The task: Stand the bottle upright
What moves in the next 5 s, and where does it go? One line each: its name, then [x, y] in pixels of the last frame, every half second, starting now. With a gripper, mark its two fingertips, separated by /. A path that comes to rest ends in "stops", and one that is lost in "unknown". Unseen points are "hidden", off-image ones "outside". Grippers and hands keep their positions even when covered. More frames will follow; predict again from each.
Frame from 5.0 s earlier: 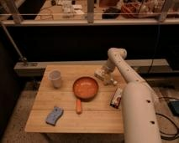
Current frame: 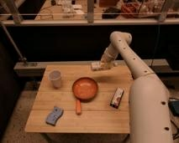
clear plastic bottle: [103, 66] [102, 65] [102, 64] [101, 63] [100, 62] [99, 62] [99, 62] [100, 65] [104, 69] [108, 71] [113, 74]
robot's right gripper: [105, 66]/[104, 65] [105, 65]/[104, 64] [104, 64]/[104, 63] [104, 63]/[103, 62] [103, 62]/[103, 61] [103, 62]/[102, 61] [102, 62]/[102, 61] [103, 65]/[102, 64] [107, 68]/[106, 67] [114, 70]/[113, 69] [115, 75]/[114, 75]

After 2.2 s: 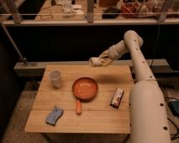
clear plastic bottle: [99, 62] [99, 62] [99, 63] [101, 67] [106, 70] [110, 73] [113, 74] [112, 74] stops
robot's right gripper: [103, 62]/[103, 61] [103, 62]/[102, 61] [103, 63]/[102, 62] [103, 67]/[103, 65] [109, 69]/[108, 68] [114, 71]/[113, 71] [116, 78]/[114, 78] [114, 75]/[113, 75] [113, 79]/[112, 79] [116, 80]/[115, 80] [114, 79]/[114, 80]

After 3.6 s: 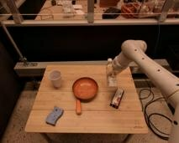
robot's right gripper: [113, 75]/[112, 75] [114, 80]/[113, 80] [116, 79]/[115, 80] [115, 79]/[114, 80] [115, 78]/[115, 79] [115, 78]/[114, 79] [114, 77]/[113, 78] [112, 76]/[112, 77] [112, 75]/[112, 76] [113, 76]/[113, 77] [112, 77]/[112, 78]

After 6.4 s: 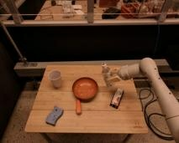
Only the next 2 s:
clear plastic bottle: [107, 76] [106, 77] [105, 80] [106, 81] [107, 82]
robot's right gripper: [111, 78]/[110, 79] [109, 79]/[108, 80] [108, 81]/[108, 82] [108, 83]/[108, 84] [111, 83]/[111, 84]

